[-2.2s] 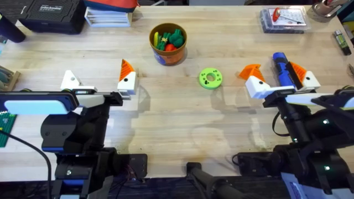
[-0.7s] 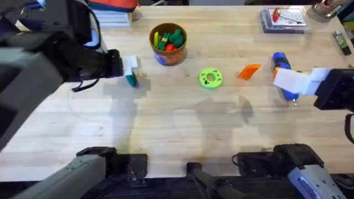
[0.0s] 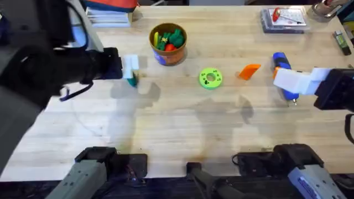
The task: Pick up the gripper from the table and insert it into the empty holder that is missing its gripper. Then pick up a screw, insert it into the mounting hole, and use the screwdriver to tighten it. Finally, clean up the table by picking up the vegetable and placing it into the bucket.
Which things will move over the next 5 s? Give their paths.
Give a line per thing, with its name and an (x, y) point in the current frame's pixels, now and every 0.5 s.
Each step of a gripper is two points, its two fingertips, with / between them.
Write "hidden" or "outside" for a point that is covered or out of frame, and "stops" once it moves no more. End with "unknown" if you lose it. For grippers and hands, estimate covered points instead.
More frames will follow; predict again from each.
left gripper: (127, 60)/(137, 72) (97, 39)/(158, 51) (107, 48)/(164, 64) (117, 57)/(170, 78) (129, 67)/(176, 92) (146, 78)/(184, 111) (151, 81)/(187, 119) stops
right gripper: (274, 76)/(296, 72) (274, 76)/(296, 72) (274, 76)/(296, 72) (274, 76)/(296, 72) (274, 76)/(296, 72) (274, 76)/(296, 72) (274, 76)/(296, 72) (274, 76)/(296, 72) (270, 75)/(291, 71) (253, 74)/(271, 67) (244, 77)/(259, 66)

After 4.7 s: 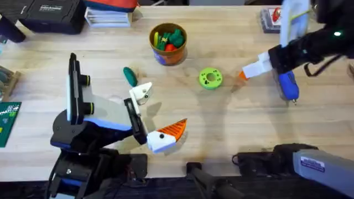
orange gripper finger: (249, 71) (249, 71) (249, 71) (249, 72) (255, 67) (264, 60) (260, 69) (233, 89) (211, 87) (184, 91) (167, 92)
right gripper: (245, 75)/(261, 65) (243, 78)/(257, 66) (247, 75)/(253, 69) (247, 75)/(252, 70) (254, 69)/(259, 65) (264, 62)/(268, 61) (258, 69)/(263, 74) (230, 88)/(233, 95) (210, 86)/(213, 93) (185, 88)/(188, 95) (168, 88)/(171, 95)

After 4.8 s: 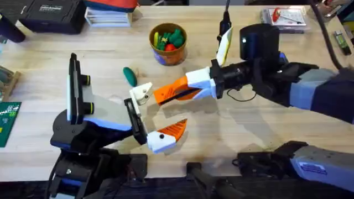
orange gripper finger: (168, 93) (164, 90) (157, 91) (151, 92) (151, 92) (152, 92) (153, 92) stops
left gripper: (152, 82)/(187, 118) (151, 82)/(187, 117) (149, 82)/(186, 115) (148, 81)/(185, 113) (148, 81)/(185, 112) (168, 88)/(186, 114) (170, 89)/(186, 116) stops
right gripper: (170, 89)/(173, 97) (165, 86)/(168, 94) (156, 87)/(159, 95) (149, 89)/(153, 96) (148, 88)/(152, 95) (149, 82)/(155, 93) (157, 70)/(164, 85) (168, 56)/(176, 74) (186, 55)/(195, 65) (195, 77)/(208, 74) (199, 84)/(210, 79)

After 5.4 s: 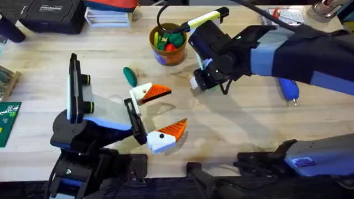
right gripper: (201, 85)/(210, 80) (202, 85)/(210, 81) (204, 84)/(209, 81) (205, 79)/(207, 77) (204, 71)/(207, 69) (194, 66)/(197, 65) (155, 75)/(157, 74) (145, 86)/(148, 85) (144, 89)/(147, 88) (143, 92)/(146, 90) (139, 94)/(148, 87)

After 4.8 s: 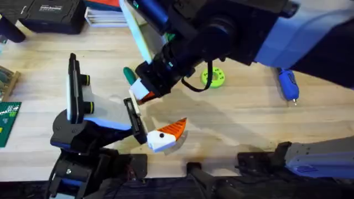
orange gripper finger: (154, 95) (155, 93) (155, 93) (155, 93) (158, 99) (162, 104) stops
small black screw: hidden hidden (144, 91) (144, 91) (147, 97) (149, 103) stops
blue electric screwdriver: (286, 77) (286, 77) (286, 77) (286, 77) (286, 77) (286, 77) (286, 77) (286, 77) (286, 77) (285, 78) (281, 71)
left gripper: (170, 92)/(186, 117) (171, 91)/(187, 118) (171, 91)/(187, 118) (171, 91)/(187, 118) (174, 96)/(184, 113) (177, 101)/(181, 107) stops
right gripper: (142, 93)/(146, 90) (136, 95)/(150, 82) (174, 101)/(189, 83) (217, 144)/(228, 109) (232, 118)/(247, 94) (246, 91)/(266, 78) (263, 72)/(283, 64) (267, 68)/(289, 60) (265, 71)/(288, 63) (268, 69)/(286, 63) (270, 58)/(287, 52)

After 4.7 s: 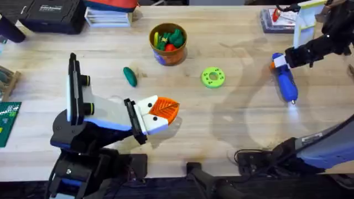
blue electric screwdriver: (285, 78) (279, 66) (273, 53) (267, 40) (198, 38) (177, 47) (158, 56) (157, 57) stops
right gripper: (271, 67)/(284, 63) (270, 52)/(288, 44) (269, 37)/(292, 26) (268, 22)/(296, 7) (193, 21)/(223, 1) (168, 34)/(196, 13) (145, 46)/(170, 24) (143, 46)/(168, 25) (142, 45)/(167, 25) (142, 45)/(167, 25) (141, 42)/(166, 22)

